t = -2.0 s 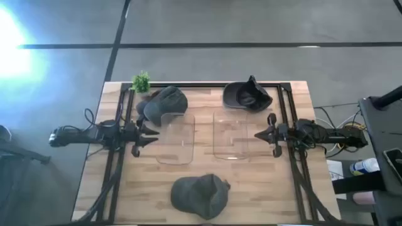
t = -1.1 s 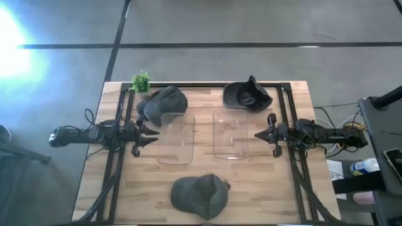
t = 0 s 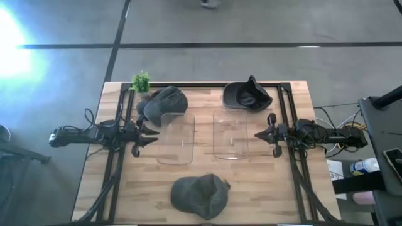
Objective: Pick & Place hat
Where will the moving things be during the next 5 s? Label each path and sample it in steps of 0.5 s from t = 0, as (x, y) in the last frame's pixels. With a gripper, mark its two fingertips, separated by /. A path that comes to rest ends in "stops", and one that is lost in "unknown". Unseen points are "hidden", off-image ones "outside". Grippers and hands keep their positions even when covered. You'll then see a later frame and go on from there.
robot's left gripper: (159, 134)/(158, 139) (159, 134)/(158, 139) (145, 122)/(143, 126) (138, 100)/(137, 102) (151, 102)/(151, 102) (158, 97)/(160, 99) (168, 93)/(171, 96) (173, 92)/(176, 95) stops
robot's right gripper: (254, 135)/(254, 135) (258, 132)/(258, 132) (269, 124)/(269, 124) (270, 105)/(270, 105) (257, 109)/(257, 109) (262, 106)/(270, 108) (257, 104)/(265, 107) (255, 106)/(263, 109) (256, 106)/(264, 109) (256, 106)/(263, 109) (261, 104)/(261, 104)

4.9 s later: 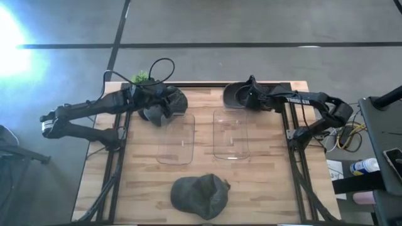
black baseball cap: (247, 96) (245, 98) (244, 99) (247, 112) (235, 133) (227, 141) stops
clear plastic bin: (231, 134) (231, 134) (231, 134) (231, 134) (231, 134) (225, 140) stops
robot's left gripper: (173, 91)/(176, 95) (173, 88)/(176, 91) (174, 85)/(177, 88) (173, 84)/(176, 87) (173, 87)/(175, 90) (173, 99)/(175, 103) (174, 112)/(176, 116) (169, 167)/(169, 172) (166, 189)/(168, 193) (170, 192)/(172, 196) (179, 194)/(180, 197)
robot's right gripper: (259, 106)/(261, 106) (271, 82)/(271, 82) (262, 67)/(262, 67) (248, 99)/(248, 99) (238, 122)/(238, 122) (228, 132)/(231, 131) (231, 125)/(241, 121) (224, 157)/(229, 149) (216, 191)/(221, 183) (208, 209)/(215, 204) (208, 207)/(215, 203)

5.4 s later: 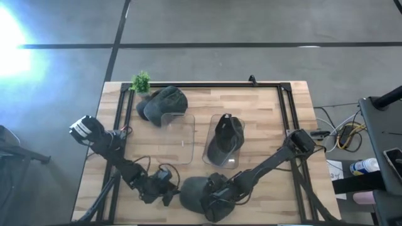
dark green baseball cap: (207, 198) (206, 197) (206, 197) (206, 196) (207, 196) (199, 182) (179, 146) (168, 118) (171, 121) (162, 122) (161, 134)
robot's left gripper: (179, 190)/(180, 194) (184, 186)/(186, 189) (178, 188)/(180, 191) (190, 195)/(192, 198) (195, 197)/(195, 198) (187, 189)/(187, 189) (171, 162)/(171, 162) (155, 126)/(155, 126) (164, 136)/(164, 136) (150, 136)/(151, 136) (157, 144)/(158, 144)
robot's right gripper: (203, 201)/(210, 197) (203, 201)/(210, 196) (203, 202)/(211, 198) (204, 202)/(211, 197) (204, 203)/(211, 197) (205, 200)/(211, 191) (211, 179)/(216, 170) (215, 172)/(222, 165) (215, 165)/(222, 158) (213, 160)/(220, 154) (213, 160)/(220, 154)

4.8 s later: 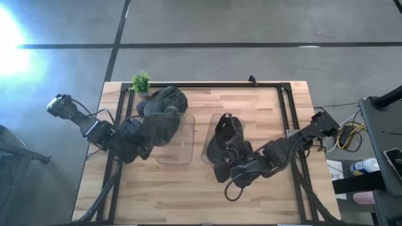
dark green baseball cap: (160, 127) (163, 144) (163, 139) (163, 150) (166, 156) stops
dark green baseball cap: (166, 105) (166, 105) (166, 105) (166, 105) (166, 105) (166, 105) (166, 105) (166, 105) (168, 106) (171, 106) (175, 107)
clear plastic bin: (176, 139) (170, 152) stops
robot's left gripper: (151, 138)/(152, 139) (158, 155)/(158, 155) (158, 144)/(159, 144) (158, 161)/(158, 161) (165, 159)/(167, 161) (154, 138)/(160, 143) (142, 121)/(150, 119) (147, 121)/(151, 116) (150, 115)/(154, 110) (157, 108)/(159, 106) (161, 104)/(161, 104)
robot's right gripper: (213, 160)/(220, 154) (213, 160)/(220, 154) (216, 160)/(224, 154) (217, 160)/(224, 153) (218, 161)/(225, 154) (218, 161)/(225, 154) (213, 143)/(220, 136) (211, 127)/(218, 121) (211, 121)/(218, 115) stops

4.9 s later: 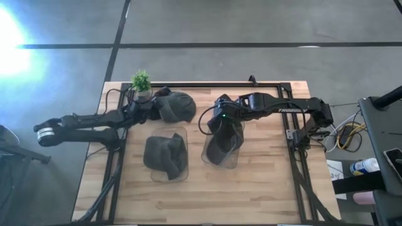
dark green baseball cap: (166, 156) (166, 156) (165, 162) (166, 163) stops
dark green baseball cap: (174, 107) (180, 108) (177, 110) (160, 154) (164, 161) (167, 162) stops
robot's left gripper: (161, 104)/(161, 104) (168, 102)/(169, 102) (159, 107)/(159, 107) (146, 141)/(146, 141) (157, 152)/(157, 152) (165, 158)/(167, 158) (159, 146)/(165, 149) (164, 109)/(170, 114) (169, 105)/(168, 112) (169, 102)/(168, 109) (168, 104)/(168, 107)
robot's right gripper: (214, 121)/(221, 115) (219, 118)/(226, 113) (222, 119)/(229, 113) (222, 122)/(229, 115) (222, 122)/(229, 115) (220, 127)/(227, 120) (215, 129)/(221, 122) stops

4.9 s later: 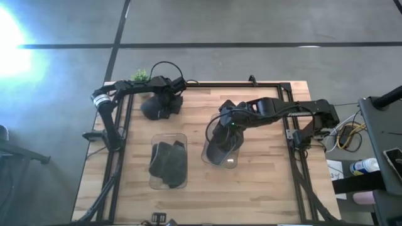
black baseball cap: (225, 139) (225, 139) (225, 139) (225, 139) (225, 139) (225, 139) (225, 139) (225, 140) (226, 142) (237, 141) (248, 140)
dark green baseball cap: (168, 164) (168, 164) (168, 164) (168, 164) (168, 164) (168, 164) (168, 164) (168, 164) (170, 164) (178, 163) (186, 162)
dark green baseball cap: (168, 163) (168, 163) (168, 163) (168, 163) (168, 163) (168, 163) (168, 163) (168, 163) (169, 162) (177, 162) (185, 162)
black baseball cap: (161, 105) (169, 100) (184, 93) (204, 99) (214, 106) (218, 111) (220, 118) (218, 134) (218, 143) (228, 142) (238, 141)
clear plastic bin: (169, 161) (169, 161) (169, 161) (169, 161) (169, 161) (169, 161) (169, 161) (169, 161) (170, 161) (178, 160) (185, 159)
clear plastic bin: (223, 141) (223, 141) (223, 141) (223, 141) (223, 141) (223, 141) (223, 141) (223, 142) (224, 144) (236, 142) (248, 141)
robot's left gripper: (169, 103)/(168, 108) (172, 102)/(172, 102) (185, 85)/(185, 85) (203, 94)/(203, 94) (213, 105)/(213, 105) (216, 109)/(216, 109) (211, 114)/(211, 120) (187, 133)/(186, 140) (170, 147)/(170, 154) (177, 160)/(178, 167) (191, 151)/(192, 158)
robot's right gripper: (216, 127)/(223, 121) (217, 127)/(224, 121) (220, 116)/(228, 110) (218, 121)/(225, 115) (218, 123)/(225, 118) (216, 124)/(222, 120) (226, 128)/(226, 128) (217, 143)/(218, 142) (216, 152)/(216, 152) (236, 149)/(237, 149) (243, 145)/(247, 144)

